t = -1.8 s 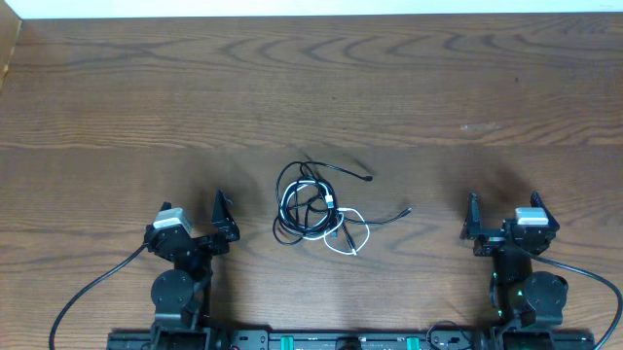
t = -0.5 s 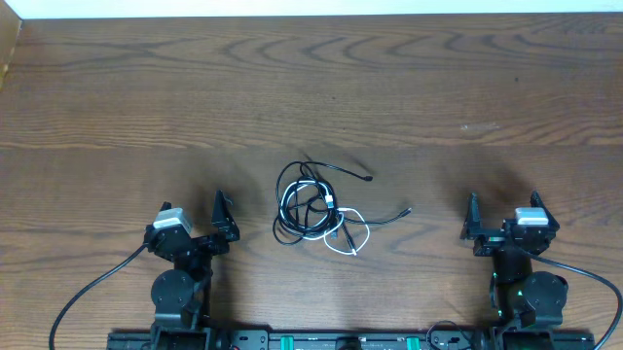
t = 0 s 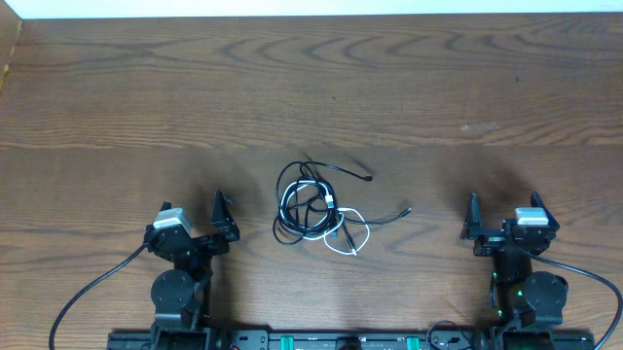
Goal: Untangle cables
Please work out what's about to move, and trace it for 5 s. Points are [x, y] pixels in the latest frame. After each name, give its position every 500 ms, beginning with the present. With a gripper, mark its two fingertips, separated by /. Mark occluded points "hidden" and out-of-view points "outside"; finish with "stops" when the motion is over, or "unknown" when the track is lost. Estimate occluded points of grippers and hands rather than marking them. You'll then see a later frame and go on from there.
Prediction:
robot's left gripper: [171, 203]/[219, 194] [171, 203]/[219, 194] [175, 202]/[224, 195] [172, 194]/[224, 188] [169, 173]/[223, 166] [174, 160]/[229, 155] [187, 164]/[240, 161] [201, 171]/[252, 171] [231, 170]/[279, 179] [251, 174]/[295, 187] [259, 180]/[298, 194]

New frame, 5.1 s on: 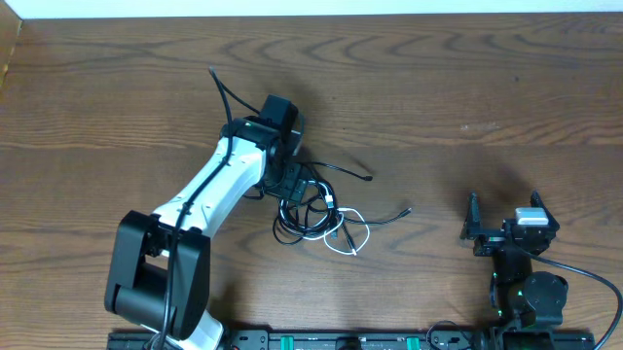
black cable: [312, 203] [312, 203] [312, 203] [312, 202] [312, 201] [311, 203] [314, 202] [301, 185] stops
white cable: [321, 218] [321, 218] [321, 218] [321, 218] [321, 217] [320, 216] [323, 214] [307, 200] stops
robot's left gripper: [261, 180]/[300, 195] [265, 181]/[303, 196] [270, 182]/[301, 194] [276, 188]/[297, 196] [280, 188]/[296, 195] [284, 195]/[296, 200] [292, 199]/[293, 200] [288, 154]/[289, 155] [280, 154]/[290, 158] [250, 145]/[296, 161] [207, 141]/[258, 145]
robot's right gripper: [472, 195]/[528, 195] [472, 195]/[528, 195] [472, 195]/[528, 195] [472, 195]/[528, 195] [472, 195]/[528, 195] [472, 195]/[528, 195] [472, 195]/[528, 195] [472, 195]/[528, 195] [472, 194]/[528, 194] [456, 194]/[510, 183] [445, 161]/[497, 146]

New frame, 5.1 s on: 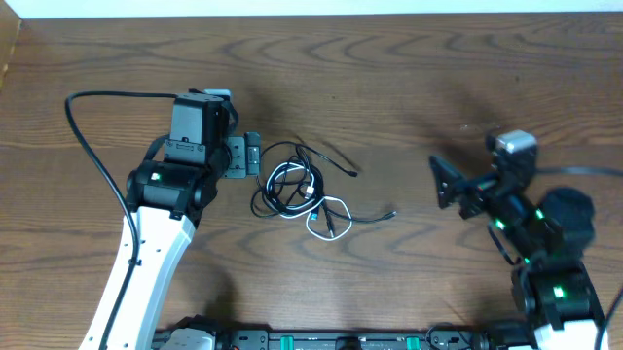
black cable: [297, 186] [297, 186] [297, 186] [297, 186] [297, 186] [295, 185] [292, 188] [299, 180] [300, 159] [292, 162] [286, 164]
white cable: [307, 200] [307, 200] [307, 200] [307, 200] [307, 200] [304, 201] [299, 205] [311, 194] [313, 174] [306, 178] [304, 179]
robot's left gripper: [202, 141]/[253, 144] [175, 144]/[226, 139] [172, 145]/[223, 140] [175, 143]/[225, 138] [175, 143]/[226, 138] [175, 143]/[226, 138] [175, 143]/[226, 138] [186, 142]/[235, 138] [239, 137]/[277, 148] [265, 138]/[290, 153] [270, 140]/[284, 149]
robot's right gripper: [429, 157]/[478, 140] [337, 171]/[374, 148] [307, 160]/[340, 145] [296, 174]/[329, 168] [302, 192]/[329, 188] [306, 198]/[321, 196] [312, 194]/[312, 194] [317, 177]/[317, 177] [322, 154]/[322, 154] [307, 155]/[307, 155] [297, 158]/[297, 158]

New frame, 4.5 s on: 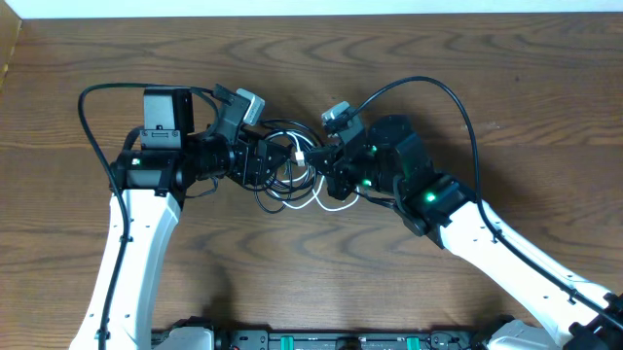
black cable: [292, 162] [286, 164] [281, 165] [278, 166] [282, 162] [287, 157] [274, 142] [284, 141] [311, 149] [311, 152] [297, 147]
white cable: [306, 178] [304, 179] [302, 180] [302, 181] [302, 175] [303, 168] [287, 152] [296, 155] [321, 171] [324, 174] [332, 172]
robot's left gripper: [265, 138]/[290, 153] [270, 140]/[284, 149] [249, 130]/[277, 146] [255, 130]/[277, 144] [277, 139]/[279, 141] [263, 127]/[265, 128] [224, 118]/[226, 118] [247, 120]/[248, 121] [282, 131]/[283, 132] [274, 128]/[276, 129] [224, 127]/[226, 126]
robot's right gripper: [307, 155]/[307, 155] [297, 158]/[297, 158] [295, 160]/[295, 160] [292, 160]/[292, 160] [291, 161]/[291, 161] [311, 147]/[311, 147] [340, 137]/[340, 137] [311, 142]/[328, 127] [304, 144]/[318, 130] [319, 144]/[320, 143] [328, 138]/[329, 137]

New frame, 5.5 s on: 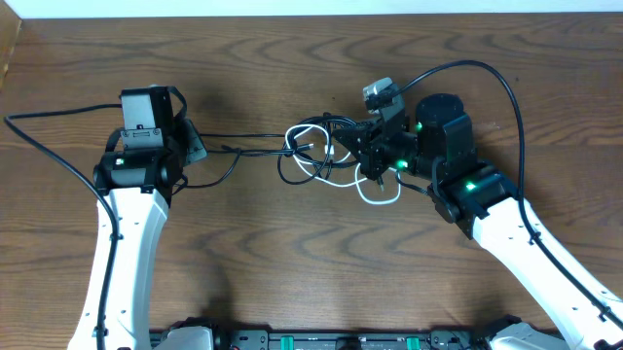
black cable: [291, 150] [303, 150] [315, 150] [329, 151] [333, 144] [321, 139] [324, 133] [321, 130] [322, 127] [333, 120] [349, 112]
white cable: [341, 165] [349, 164] [358, 163] [367, 161] [364, 158] [345, 157] [348, 148] [344, 144] [348, 140] [360, 134] [374, 126]
robot's left gripper: [175, 140]/[178, 139] [147, 141]/[149, 139] [211, 121]/[234, 118] [184, 133]/[228, 130] [196, 129]/[240, 135] [248, 120]/[283, 145] [267, 115]/[293, 149] [282, 121]/[297, 151] [283, 132]/[284, 134] [234, 122]/[236, 122] [165, 123]/[167, 123]
robot's right gripper: [340, 131]/[342, 130] [353, 130]/[354, 129] [361, 121]/[363, 120] [362, 121]/[364, 120] [356, 117]/[358, 116] [340, 113]/[341, 112] [344, 106]/[345, 104] [342, 104]/[343, 103] [343, 103]/[344, 102] [368, 96]/[369, 95] [393, 97]/[394, 97]

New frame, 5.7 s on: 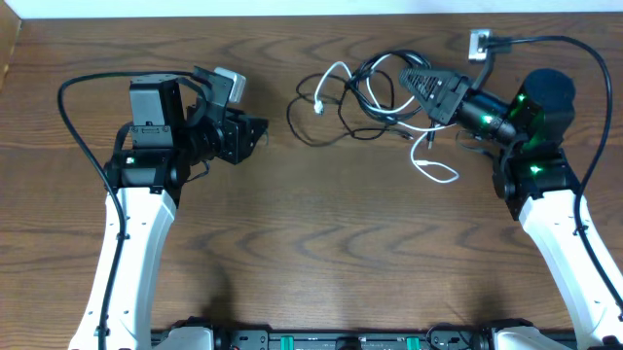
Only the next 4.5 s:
black cable: [371, 100] [365, 96] [358, 92] [359, 91] [378, 73] [379, 78] [369, 99] [362, 113] [363, 119] [367, 121]
white cable: [392, 116] [384, 115] [376, 114] [377, 113] [394, 100] [398, 103] [392, 118] [388, 131] [388, 139] [387, 141]
robot's left gripper: [248, 114]/[267, 122] [293, 101]/[312, 121] [310, 92]/[331, 119] [322, 98]/[323, 100] [315, 117]/[316, 118] [301, 114]/[312, 124] [300, 79]/[318, 96] [295, 75]/[314, 91] stops
robot's right gripper: [403, 74]/[404, 74] [395, 64]/[395, 65] [384, 64]/[384, 65] [377, 68]/[377, 69] [405, 51]/[405, 52] [413, 48]/[413, 49] [400, 69]/[400, 70] [384, 89]/[384, 90] [386, 97]/[386, 98] [384, 98]/[385, 98]

